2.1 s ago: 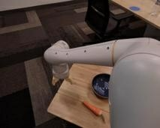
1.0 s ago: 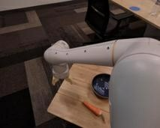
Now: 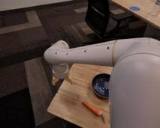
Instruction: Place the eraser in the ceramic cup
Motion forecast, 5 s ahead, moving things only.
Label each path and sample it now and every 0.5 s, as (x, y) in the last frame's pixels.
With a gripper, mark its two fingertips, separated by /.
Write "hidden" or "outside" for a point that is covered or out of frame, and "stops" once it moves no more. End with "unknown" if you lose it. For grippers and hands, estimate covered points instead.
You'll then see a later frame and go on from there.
robot's right gripper: (56, 84)/(72, 82) (56, 84)/(72, 82) (56, 84)/(72, 82) (62, 81)/(78, 79) (81, 77)/(96, 74) (84, 78)/(99, 73) (90, 78)/(105, 73) (105, 84)/(116, 74) (108, 86)/(118, 75) (115, 85)/(125, 76) (122, 82)/(134, 76)

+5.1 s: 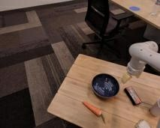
black and orange eraser: (133, 96) (133, 96) (133, 96) (133, 96) (133, 96) (133, 95) (136, 89) (143, 77) (151, 82) (158, 91) (158, 95)
robot's right gripper: (124, 82)/(136, 77) (124, 82)/(136, 77) (123, 82)/(135, 78) (124, 86)/(136, 82) (122, 90)/(133, 85) (124, 88)/(129, 86) (128, 80)/(129, 79) (139, 66)/(140, 65) (154, 71)/(156, 71) (158, 80)/outside outside

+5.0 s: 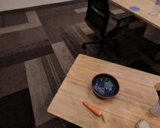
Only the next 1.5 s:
robot's right gripper: outside (156, 84)/(158, 83) stops

